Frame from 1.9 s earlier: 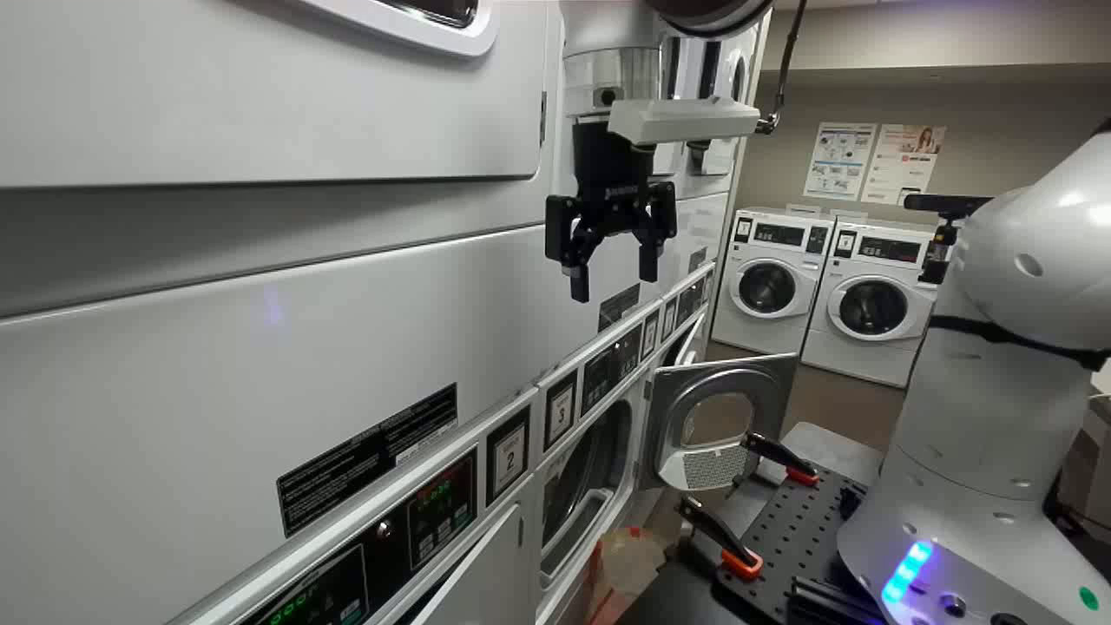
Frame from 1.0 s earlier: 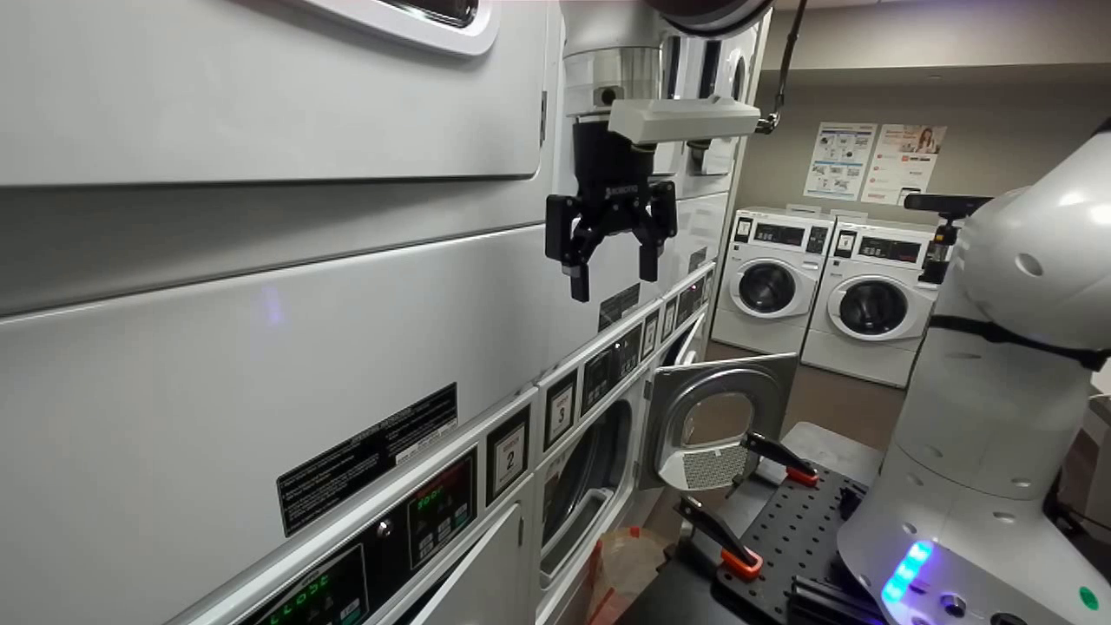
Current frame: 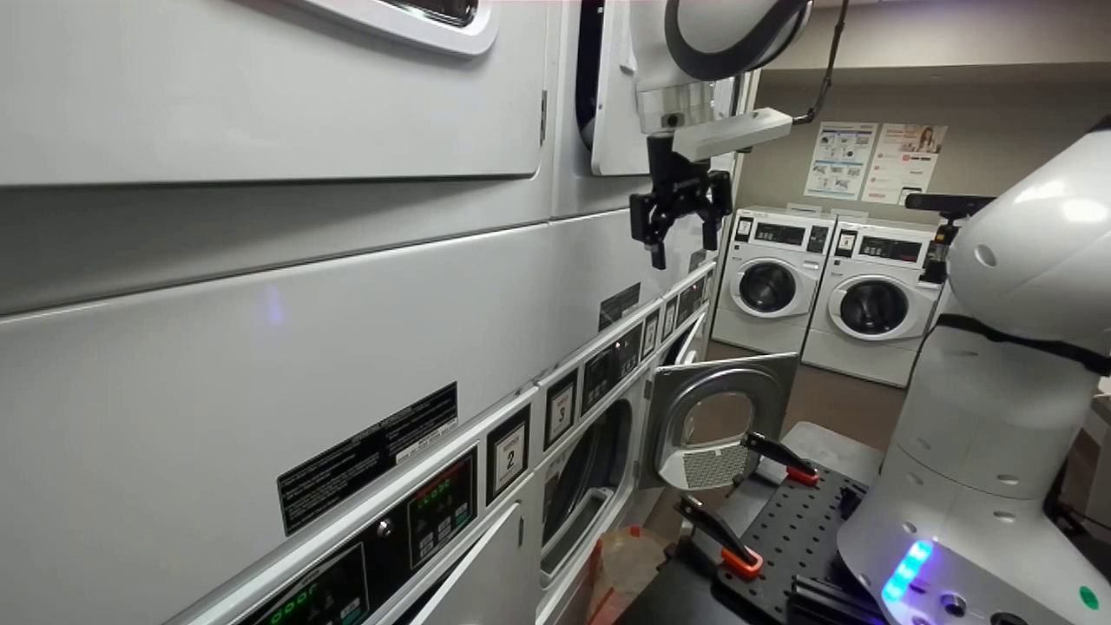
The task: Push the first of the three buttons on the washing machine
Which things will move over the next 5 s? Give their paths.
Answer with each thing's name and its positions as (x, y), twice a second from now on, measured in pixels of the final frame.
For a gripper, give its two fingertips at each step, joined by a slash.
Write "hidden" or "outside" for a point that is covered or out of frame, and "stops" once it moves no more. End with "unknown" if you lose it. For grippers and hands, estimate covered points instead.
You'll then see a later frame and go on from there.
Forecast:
gripper: (704, 250)/(657, 267) (727, 268)/(710, 274) (708, 293)/(707, 293) (707, 305)/(707, 305) (708, 318)/(707, 318) (701, 349)/(701, 349) (703, 370)/(703, 370) (693, 391)/(693, 391) (670, 401)/(670, 401) (658, 404)/(658, 404) (659, 406)/(659, 406)

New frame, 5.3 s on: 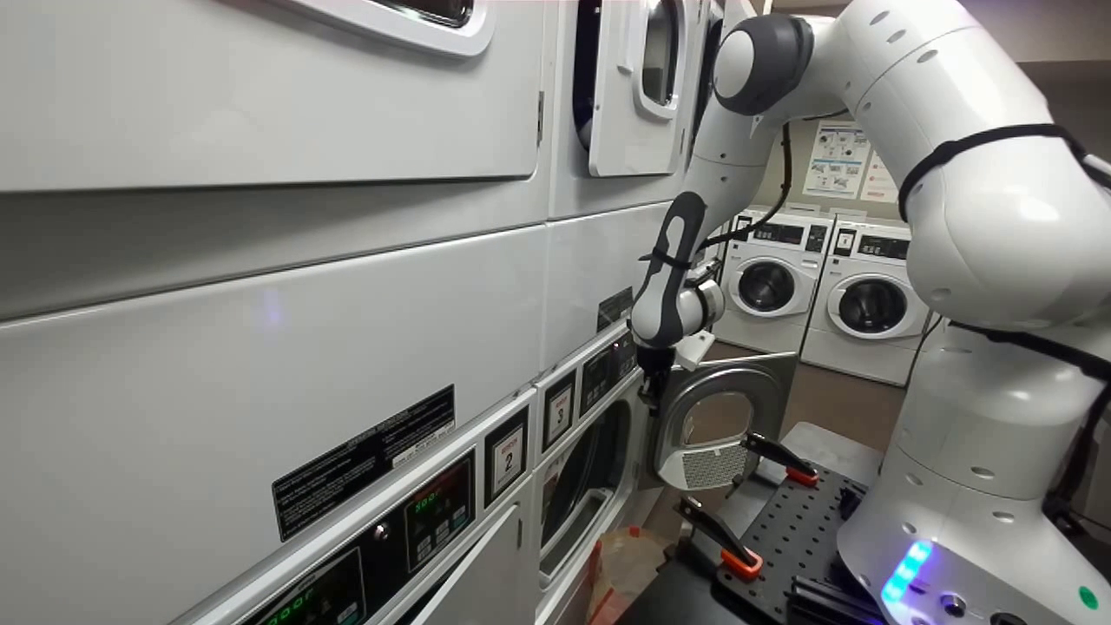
gripper: (655, 414)/(655, 414) (644, 419)/(644, 420) (638, 417)/(638, 418) (627, 413)/(627, 413) (612, 406)/(612, 407) (593, 395)/(593, 395) (595, 393)/(595, 393) (607, 423)/(607, 423) (615, 425)/(615, 426) (598, 401)/(598, 402) (596, 393)/(596, 393)

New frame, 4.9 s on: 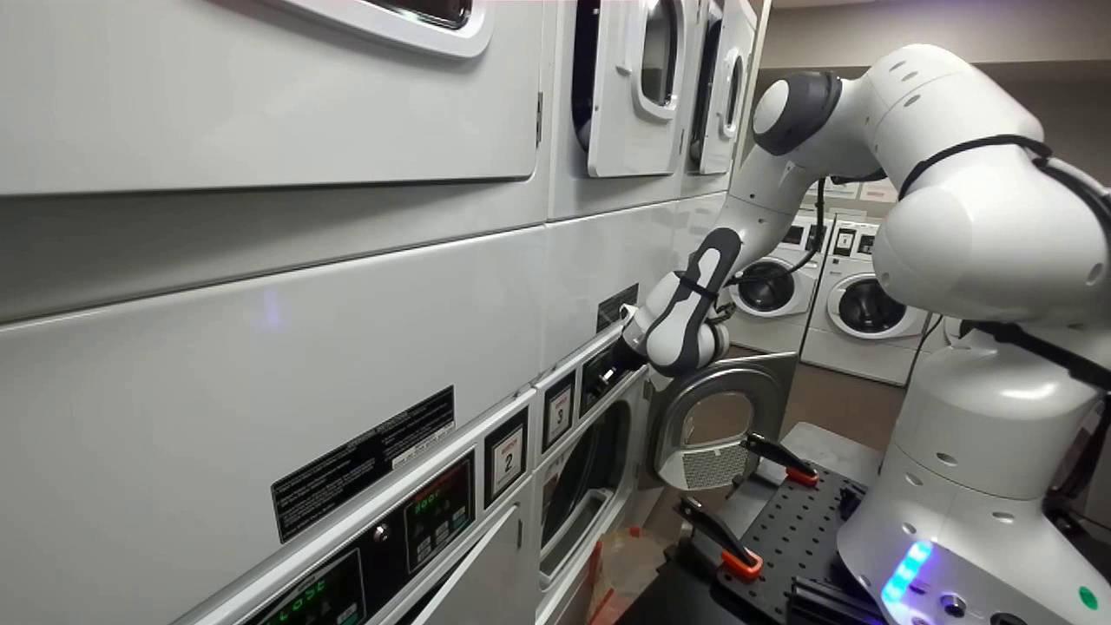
gripper: (596, 393)/(596, 393) (589, 406)/(589, 406) (598, 415)/(598, 415) (605, 415)/(605, 415) (599, 392)/(599, 392) (593, 408)/(593, 408) (606, 417)/(606, 417) (599, 409)/(598, 409) (595, 400)/(594, 400) (596, 402)/(596, 402) (622, 414)/(622, 415)

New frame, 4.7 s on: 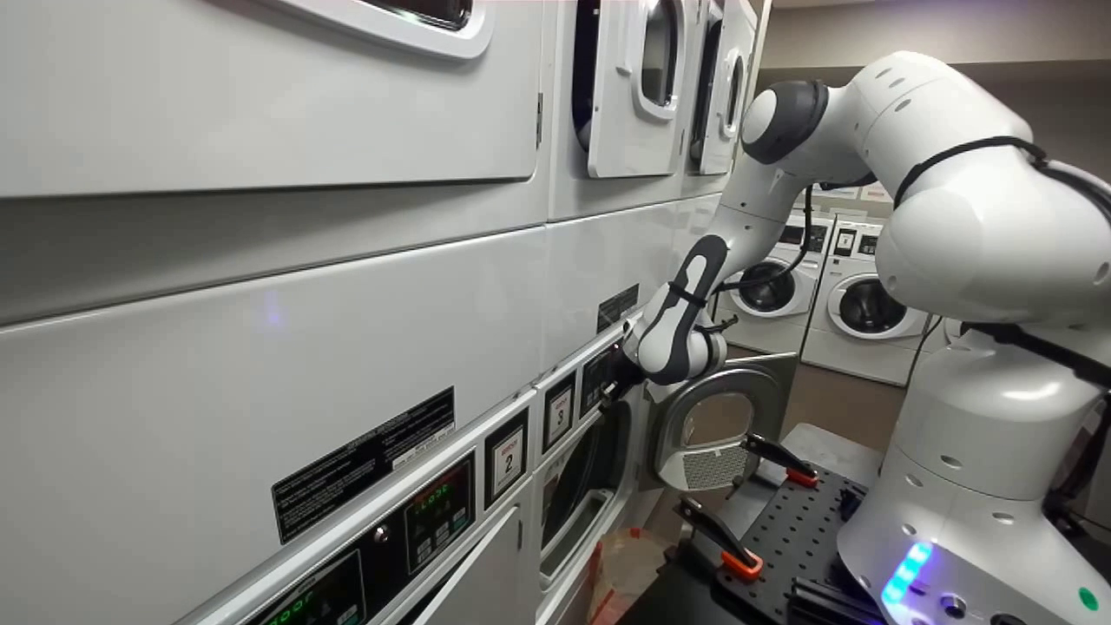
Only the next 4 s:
gripper: (602, 408)/(602, 408) (624, 417)/(624, 417) (612, 407)/(612, 407) (594, 396)/(594, 396) (596, 395)/(595, 395) (604, 410)/(603, 410) (619, 420)/(619, 420) (631, 411)/(631, 411) (635, 394)/(634, 394)

